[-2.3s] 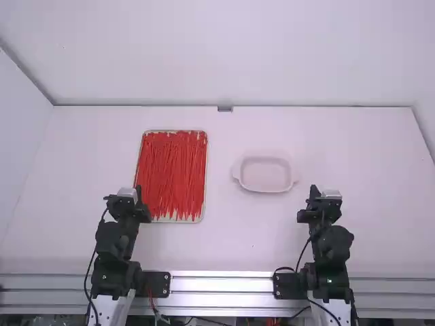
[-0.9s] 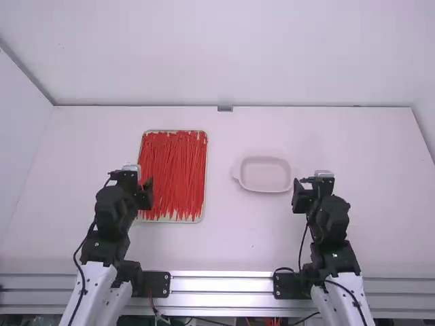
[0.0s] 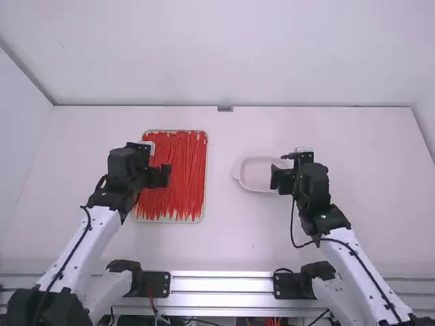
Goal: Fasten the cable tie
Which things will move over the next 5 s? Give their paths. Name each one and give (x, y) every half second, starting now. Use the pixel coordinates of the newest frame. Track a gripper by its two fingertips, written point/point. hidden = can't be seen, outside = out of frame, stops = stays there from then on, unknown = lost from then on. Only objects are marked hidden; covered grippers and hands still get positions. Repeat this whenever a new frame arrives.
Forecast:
robot's left gripper: (145, 164)/(171, 167) (145, 153)/(173, 155) (166, 138)/(192, 141) (181, 130)/(199, 132) (190, 135)/(204, 137) (192, 138)/(203, 139) (194, 137)/(200, 137) (196, 139)/(201, 139) stops
robot's right gripper: (273, 166)/(302, 164) (265, 163)/(294, 160) (267, 165)/(296, 162) (268, 165)/(297, 163) (268, 165)/(298, 163) (268, 165)/(298, 163) (267, 165)/(296, 163) (264, 165)/(293, 162) stops

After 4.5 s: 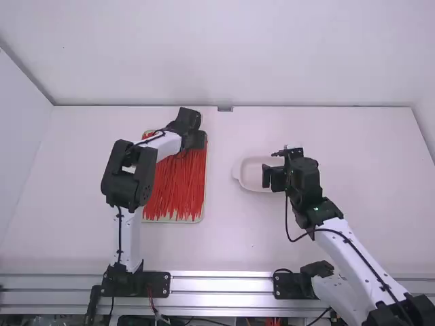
red cable tie: (190, 175) (190, 175) (190, 175) (189, 173) (182, 157) (163, 162) (161, 170) (173, 172) (196, 166) (205, 164) (206, 162)
robot's left gripper: (197, 139)/(201, 139) (198, 140)/(201, 140) (199, 140)/(200, 140) (199, 137)/(199, 137) (187, 106)/(187, 106) (164, 100)/(166, 100) (153, 129)/(155, 129) (179, 128)/(180, 128) (196, 121)/(197, 122) (210, 127)/(211, 127) (208, 123)/(209, 124)
robot's right gripper: (264, 165)/(293, 162) (264, 165)/(293, 162) (264, 166)/(293, 163) (264, 166)/(293, 163) (264, 165)/(293, 162) (258, 161)/(286, 156) (242, 158)/(266, 147) (231, 159)/(251, 141) (213, 155)/(231, 136) (205, 148)/(222, 133) (206, 147)/(219, 136)

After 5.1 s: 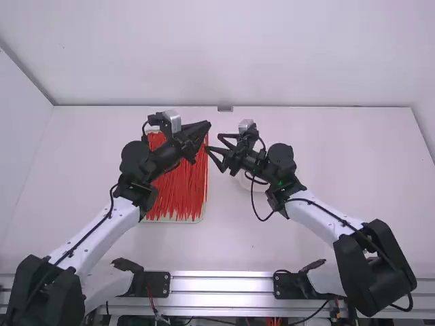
red cable tie: (207, 162) (213, 164) (220, 162) (234, 156) (235, 154) (228, 155) (227, 154) (228, 154) (228, 153) (222, 153) (215, 153)
robot's left gripper: (208, 123)/(209, 124) (214, 125)/(215, 126) (205, 119)/(219, 129) (185, 101)/(201, 123) (215, 109)/(213, 136) (228, 118)/(224, 141) (227, 120)/(226, 129) (229, 120)/(228, 126) (231, 124)/(231, 124) (223, 121)/(223, 121) (215, 117)/(215, 117)
robot's right gripper: (207, 147)/(218, 136) (206, 146)/(209, 143) (212, 143)/(212, 143) (230, 138)/(230, 138) (226, 141)/(226, 141) (218, 140)/(218, 140) (218, 140)/(218, 140) (218, 140)/(218, 140) (217, 145)/(219, 134) (223, 156)/(227, 129) (233, 170)/(233, 135)

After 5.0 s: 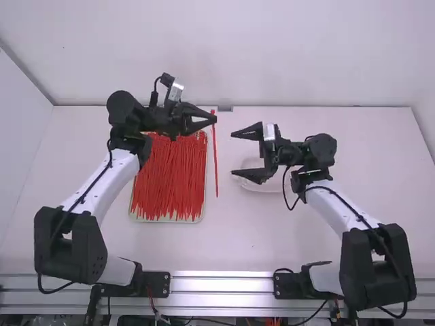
red cable tie: (215, 153) (214, 147) (215, 139) (216, 147) (216, 151) (216, 150) (217, 150) (217, 149) stops
robot's left gripper: (215, 117)/(215, 117) (211, 107)/(211, 107) (213, 96)/(213, 96) (217, 109)/(217, 109) stops
robot's right gripper: (233, 170)/(233, 135) (237, 170)/(238, 132) (238, 178)/(239, 148) (228, 181)/(229, 160) (217, 184)/(217, 172) (216, 178)/(216, 177) (216, 177)/(216, 177) (216, 176)/(216, 176) (216, 173)/(216, 173) stops

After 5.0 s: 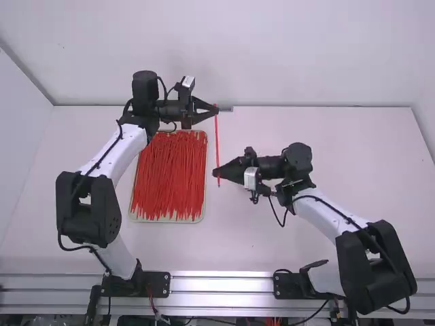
red cable tie: (217, 146) (219, 136) (217, 124) stops
robot's left gripper: (219, 110)/(219, 110) (219, 108)/(219, 108) (219, 98)/(219, 98) (219, 104)/(219, 104) (218, 104)/(218, 104) (218, 105)/(218, 105) (219, 105)/(219, 105) stops
robot's right gripper: (214, 173)/(214, 171) (218, 163)/(218, 163) (211, 135)/(211, 135) (209, 132)/(209, 132) (209, 130)/(209, 130) stops

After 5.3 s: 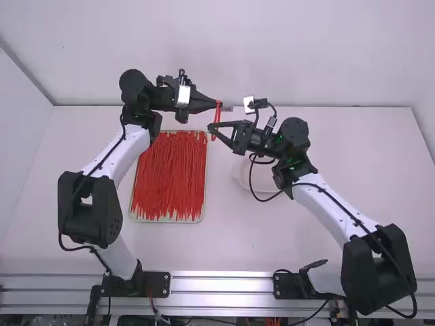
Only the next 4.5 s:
red cable tie: (216, 121) (216, 122) (216, 122) (217, 121) (218, 120) (218, 121) (215, 125) (220, 131) (225, 134) (225, 134)
robot's left gripper: (222, 104)/(222, 104) (222, 106)/(222, 106) (222, 107)/(222, 107) (222, 107)/(222, 107) (224, 111)/(224, 111) (221, 118)/(221, 118) (218, 121)/(218, 121) (223, 125)/(223, 125) (229, 130)/(229, 130) (229, 130)/(229, 130)
robot's right gripper: (210, 126)/(210, 126) (210, 126)/(210, 126) (211, 124)/(211, 124) (213, 124)/(213, 124) (214, 121)/(214, 121) (215, 121)/(215, 121) (225, 118)/(228, 111) (225, 117)/(228, 113) (223, 116)/(224, 115) (220, 118)/(221, 117)

